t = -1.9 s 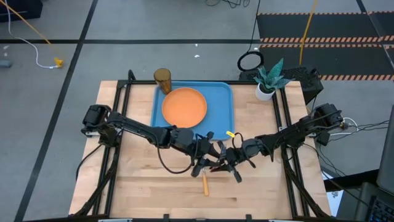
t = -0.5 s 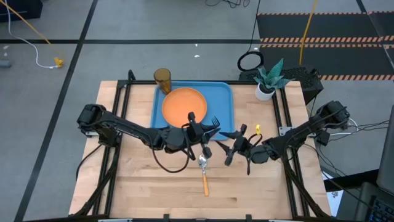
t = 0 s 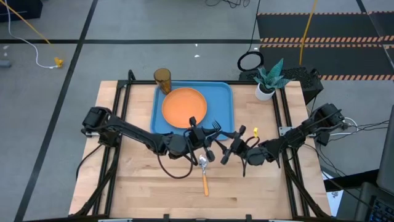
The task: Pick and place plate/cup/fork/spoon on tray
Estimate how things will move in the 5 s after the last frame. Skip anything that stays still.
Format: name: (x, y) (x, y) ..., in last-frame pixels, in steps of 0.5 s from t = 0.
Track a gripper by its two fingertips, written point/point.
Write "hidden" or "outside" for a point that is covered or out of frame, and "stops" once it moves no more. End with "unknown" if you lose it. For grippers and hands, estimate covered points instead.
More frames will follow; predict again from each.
fork with pink handle: (217, 132) (219, 135) (219, 134) (217, 140) (217, 148) (218, 150) (220, 153) (220, 146) (219, 133) (217, 122) (216, 119)
robot's left gripper: (221, 130)/(222, 131) (222, 131)/(223, 132) (222, 129)/(224, 133) (217, 134)/(220, 144) (220, 142)/(220, 152) (224, 147)/(224, 152) (227, 150)/(227, 155) (227, 150)/(227, 153) (225, 130)/(225, 132) (220, 120)/(221, 122) (219, 117)/(221, 119)
robot's right gripper: (214, 138)/(219, 131) (216, 135)/(220, 130) (217, 134)/(219, 132) (217, 143)/(218, 140) (216, 151)/(216, 148) (217, 151)/(217, 148) (217, 154)/(217, 151) (217, 152)/(217, 147) (220, 138)/(224, 131) (223, 133)/(227, 127) (220, 132)/(225, 126)

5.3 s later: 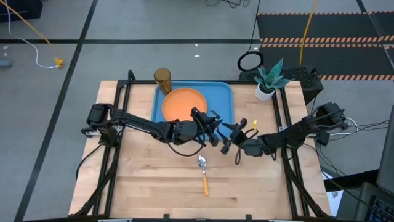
fork with pink handle: (216, 119) (219, 125) (220, 129) (218, 133) (218, 139) (218, 144) (217, 142) stops
robot's left gripper: (220, 118)/(222, 120) (221, 119)/(222, 122) (221, 126)/(223, 132) (211, 130)/(212, 137) (209, 132)/(208, 139) (213, 132)/(212, 140) (216, 135)/(214, 143) (219, 144)/(216, 151) (217, 150)/(214, 155) (216, 151)/(215, 152) (217, 141)/(216, 142)
robot's right gripper: (216, 129)/(221, 123) (215, 127)/(215, 127) (211, 134)/(211, 134) (211, 142)/(211, 141) (212, 148)/(212, 147) (214, 154)/(213, 153) (213, 151)/(213, 150) (214, 155)/(213, 154) (214, 159)/(214, 158) (214, 158)/(213, 157) (211, 150)/(211, 145)

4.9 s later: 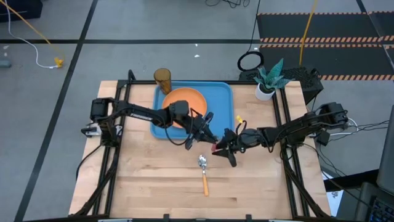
fork with pink handle: (215, 144) (216, 134) (217, 127) (217, 123) (217, 122) (217, 122) (217, 123) (217, 124) (218, 118) (218, 110) (216, 107)
robot's left gripper: (216, 143)/(216, 144) (217, 134)/(216, 134) (218, 125)/(218, 125) (219, 121)/(219, 121) (220, 120)/(219, 121) (220, 121)/(220, 121) (221, 118)/(221, 119) (217, 121)/(216, 124) (205, 129)/(204, 134) (201, 133)/(200, 139) (202, 132)/(201, 138)
robot's right gripper: (211, 152)/(211, 148) (215, 144)/(216, 139) (217, 135)/(218, 131) (218, 126)/(220, 121) (217, 123)/(217, 122) (216, 123)/(216, 121) (216, 123)/(217, 121) (215, 127)/(216, 126) (214, 123)/(215, 122) (215, 115)/(215, 115) (212, 114)/(212, 113)

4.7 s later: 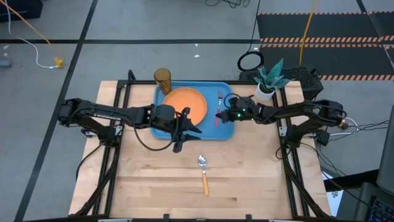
robot's right gripper: (215, 114)/(216, 114) (212, 111)/(212, 111) (212, 115)/(213, 115) (212, 114)/(214, 114) (213, 108)/(215, 108) (213, 106)/(215, 105) (209, 107)/(212, 106) (210, 108)/(212, 107) (210, 101)/(211, 101) (210, 105)/(210, 105) (213, 108)/(213, 108)

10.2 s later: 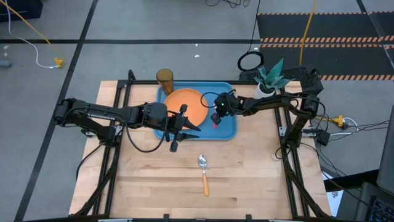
robot's right gripper: (215, 109)/(215, 109) (214, 111)/(214, 111) (214, 111)/(214, 111) (213, 110)/(213, 110) (213, 110)/(213, 110) (211, 110)/(211, 110) (213, 103)/(213, 103) (214, 105)/(214, 105) (213, 104)/(213, 104) (212, 103)/(212, 103) (210, 103)/(210, 103)

